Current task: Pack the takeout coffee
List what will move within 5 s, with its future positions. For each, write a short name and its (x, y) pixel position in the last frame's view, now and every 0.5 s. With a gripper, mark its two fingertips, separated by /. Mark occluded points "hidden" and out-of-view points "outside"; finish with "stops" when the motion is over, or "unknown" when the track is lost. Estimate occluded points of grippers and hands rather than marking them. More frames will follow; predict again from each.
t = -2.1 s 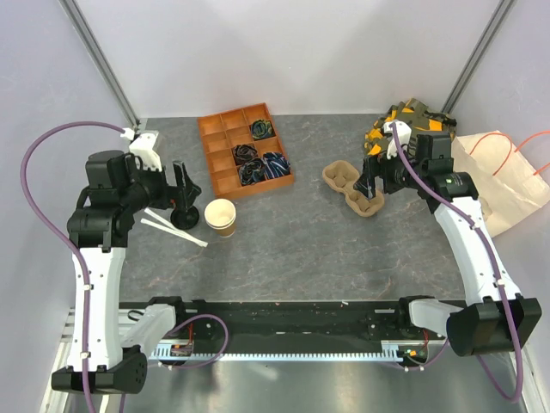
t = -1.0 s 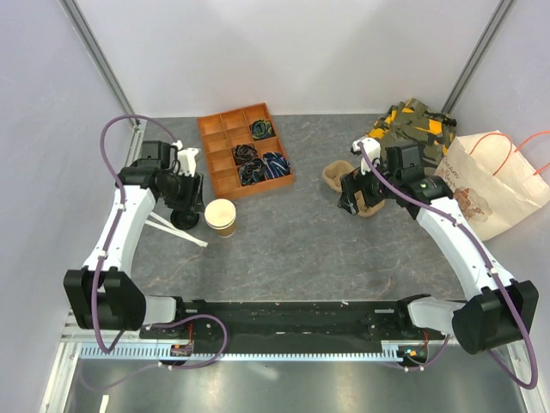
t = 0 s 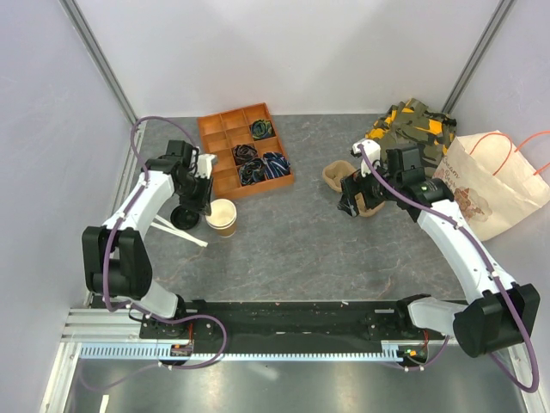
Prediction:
outer paper cup: (222, 219) (223, 218) (222, 220) (222, 222) (222, 222) (222, 222) (222, 222) (223, 222) (222, 219) (231, 219) (233, 219)
robot's left gripper: (207, 213)/(210, 213) (208, 208)/(209, 208) (208, 210)/(209, 210) (206, 211)/(210, 211) (208, 210)/(210, 211) (208, 210)/(209, 210) (208, 210)/(210, 211) (209, 211)/(209, 211) (209, 207)/(209, 207) (217, 208)/(217, 208) (220, 209)/(220, 209)
robot's right gripper: (339, 206)/(361, 191) (339, 207)/(361, 192) (339, 207)/(360, 192) (339, 206)/(360, 191) (339, 208)/(360, 193) (339, 208)/(360, 193) (339, 209)/(360, 193) (339, 209)/(360, 194) (339, 209)/(360, 194) (317, 206)/(332, 197) (255, 214)/(265, 211)

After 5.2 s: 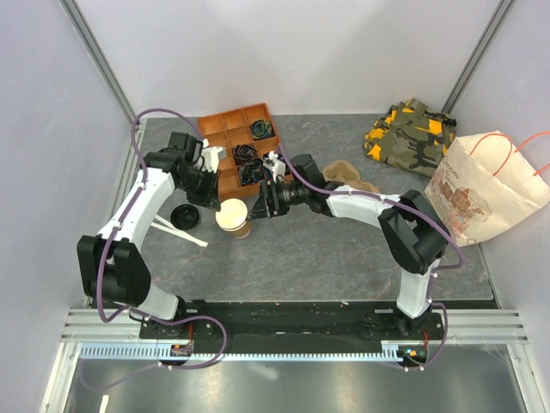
inner paper cup: (233, 217) (229, 217) (227, 213) (230, 200) (255, 207) (284, 241) (287, 237) stops
robot's left gripper: (220, 209)/(220, 209) (217, 209)/(217, 209) (217, 206)/(217, 206) (210, 189)/(210, 189) (253, 207)/(253, 207) (277, 229)/(277, 229) (278, 225)/(279, 225) (268, 198)/(284, 213) (176, 181)/(197, 197) (186, 217)/(195, 237) (184, 214)/(188, 226)
robot's right gripper: (248, 219)/(258, 217) (244, 222)/(254, 220) (244, 221)/(255, 217) (242, 207)/(253, 203) (301, 172)/(317, 163) (322, 210)/(340, 200) (322, 209)/(340, 199) (322, 207)/(340, 197) (322, 200)/(341, 188) (320, 200)/(337, 189) (318, 201)/(335, 190)

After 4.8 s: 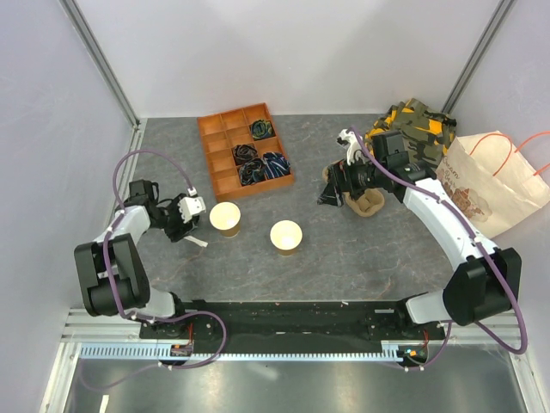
black cup lid: (185, 217) (182, 215) (212, 217) (243, 219) (268, 218) (269, 198) (272, 198) (279, 227) (283, 244) (285, 251) (287, 259)
robot's left gripper: (187, 216)/(193, 232) (184, 216)/(187, 226) (183, 199)/(184, 200) (238, 198)/(238, 199) (265, 229)/(265, 229) (270, 206)/(270, 207) (269, 197)/(269, 198) (273, 245)/(272, 246) (280, 249)/(279, 249) (280, 255)/(280, 256) (282, 263)/(281, 263)
robot's right gripper: (319, 201)/(336, 189) (318, 201)/(335, 191) (318, 193)/(335, 181) (329, 173)/(342, 144) (329, 216)/(331, 196) (296, 201)/(302, 191) (294, 193)/(300, 177) (316, 231)/(318, 193) (302, 270)/(293, 237) (302, 263)/(296, 229) (296, 263)/(292, 245)

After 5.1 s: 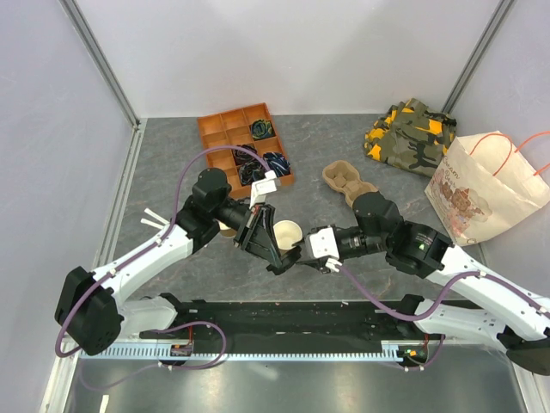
black cup lid: (287, 260) (288, 261) (285, 257) (283, 244) (285, 231) (286, 232) stops
robot's left gripper: (281, 263)/(281, 263) (282, 262)/(278, 265) (253, 211)/(252, 220) (260, 233)/(264, 236) (260, 230)/(266, 233) (261, 230)/(271, 237) (263, 227)/(268, 230) (267, 232)/(270, 234) (270, 232)/(272, 232) stops
robot's right gripper: (296, 262)/(292, 246) (295, 261)/(292, 252) (301, 248)/(301, 241) (293, 243)/(294, 241) (295, 231)/(296, 230) (294, 232)/(296, 232) (296, 232)/(298, 232) (297, 233)/(298, 232) (296, 231)/(297, 230) (296, 232)/(298, 231) (295, 229)/(305, 227)

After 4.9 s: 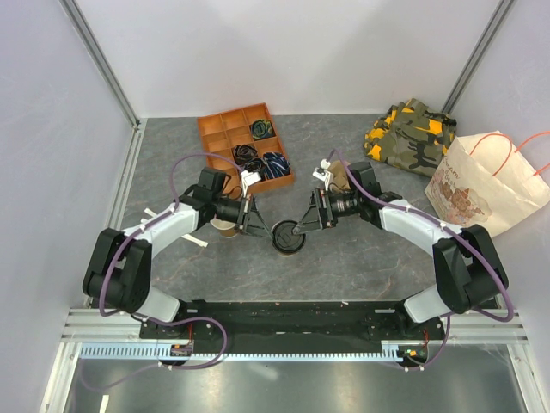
black cup lid: (288, 237) (285, 231) (285, 232) (285, 232) (285, 232) (286, 230) (286, 231) (286, 233) (287, 236) (292, 262) (301, 302)
robot's left gripper: (273, 237)/(273, 237) (270, 232)/(270, 232) (270, 231)/(270, 231) (270, 232)/(270, 232) (271, 233)/(271, 233) (271, 231)/(271, 231) (272, 231)/(272, 231) (272, 233)/(272, 233) (272, 234)/(272, 234) (269, 234)/(271, 232) (265, 228)/(268, 227)
robot's right gripper: (295, 231)/(303, 229) (298, 224)/(310, 217) (302, 225)/(313, 216) (302, 225)/(313, 216) (302, 225)/(313, 215) (302, 226)/(313, 216) (302, 226)/(313, 216) (302, 226)/(313, 216) (302, 226)/(313, 216) (302, 226)/(313, 217) (305, 235)/(314, 225)

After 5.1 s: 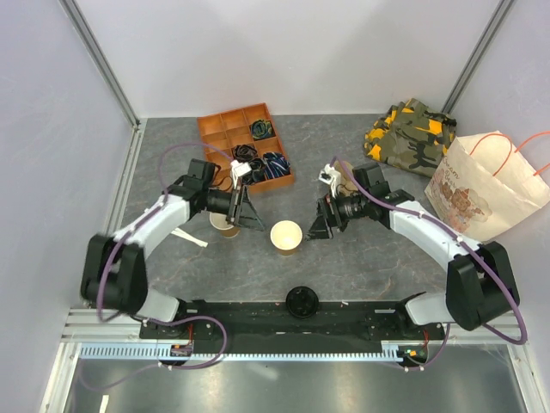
black cup lid: (302, 302) (303, 302) (303, 301) (303, 298) (303, 296) (300, 260) (292, 215) (286, 180) stops
robot's left gripper: (265, 228)/(267, 228) (277, 309)/(269, 321) (285, 305)/(277, 313) (295, 299)/(286, 308) (291, 307)/(289, 309) (294, 214)/(294, 214) (287, 193)/(287, 193) (288, 181)/(288, 181) stops
robot's right gripper: (306, 238)/(315, 227) (317, 237)/(328, 227) (319, 237)/(329, 227) (319, 237)/(329, 227) (319, 237)/(329, 227) (326, 200)/(333, 193) (321, 168)/(320, 166) (303, 176)/(303, 175) (296, 180)/(297, 178) stops

